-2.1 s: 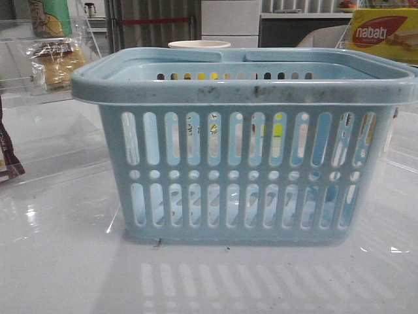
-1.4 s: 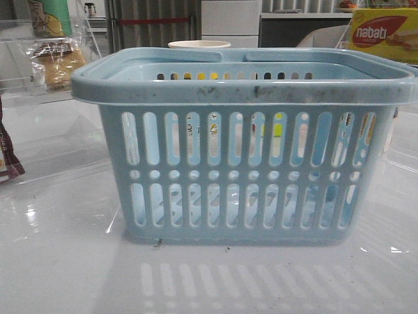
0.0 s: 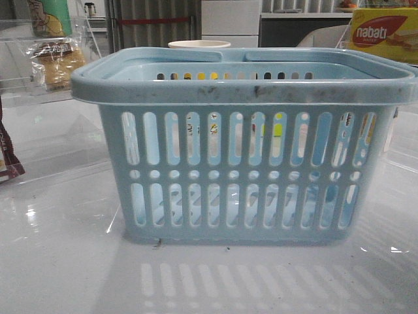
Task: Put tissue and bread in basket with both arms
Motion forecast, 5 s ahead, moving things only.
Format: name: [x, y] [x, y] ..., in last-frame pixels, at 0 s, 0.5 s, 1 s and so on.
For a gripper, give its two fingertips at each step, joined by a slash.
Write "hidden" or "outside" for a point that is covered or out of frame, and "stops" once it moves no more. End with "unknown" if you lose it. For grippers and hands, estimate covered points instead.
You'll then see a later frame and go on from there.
black tissue pack: hidden hidden hidden hidden hidden hidden hidden hidden [259, 68] [274, 173] [305, 200]
right gripper: outside outside outside outside outside outside outside outside [248, 50]/[278, 51] [227, 74]/[270, 73] outside

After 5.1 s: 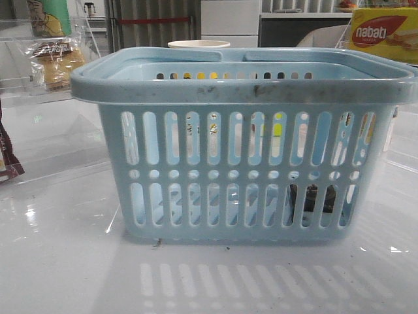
bread in clear wrapper: [57, 63] [57, 63] [57, 63] [57, 63] [57, 63] [57, 63] hidden hidden hidden [191, 67] [196, 161]
left gripper: outside outside outside [31, 54]/[0, 58] [52, 63]/[7, 65] [68, 74]/[23, 75] outside outside outside outside [204, 47]/[168, 43]

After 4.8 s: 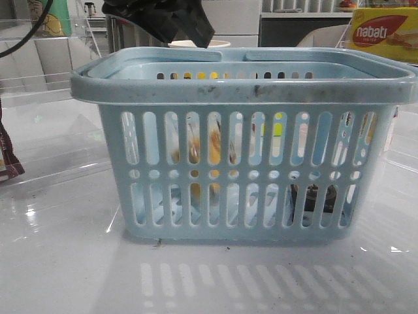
bread in clear wrapper: [199, 160] [191, 161] stops

